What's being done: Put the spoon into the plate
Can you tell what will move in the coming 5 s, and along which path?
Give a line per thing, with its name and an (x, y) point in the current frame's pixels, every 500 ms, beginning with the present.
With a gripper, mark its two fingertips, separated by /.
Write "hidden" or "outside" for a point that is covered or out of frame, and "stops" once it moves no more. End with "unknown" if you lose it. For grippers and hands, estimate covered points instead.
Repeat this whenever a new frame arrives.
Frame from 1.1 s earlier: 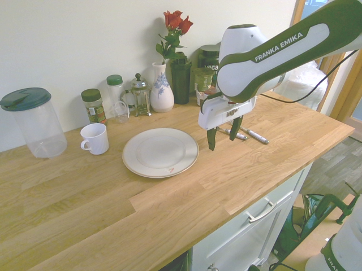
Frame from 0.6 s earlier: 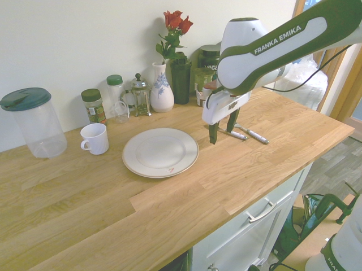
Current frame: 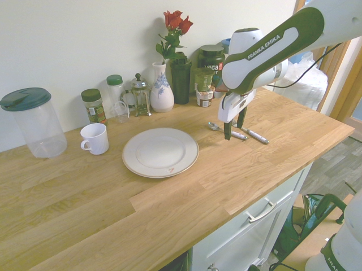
white-handled spoon: (227, 132) (227, 132) (227, 132) (228, 132) (229, 130) (217, 120) (195, 124) (170, 142) (161, 148) (154, 150) (154, 152)
gripper: (239, 127)/(229, 138) (237, 130)/(228, 141) (232, 130)/(225, 139) (232, 132)/(228, 136) (233, 132)/(233, 132) (232, 112)/(232, 112) (195, 127)/(194, 127) (173, 144)/(172, 144) (164, 148)/(163, 148) (156, 151)/(155, 151) (157, 153)/(157, 153)

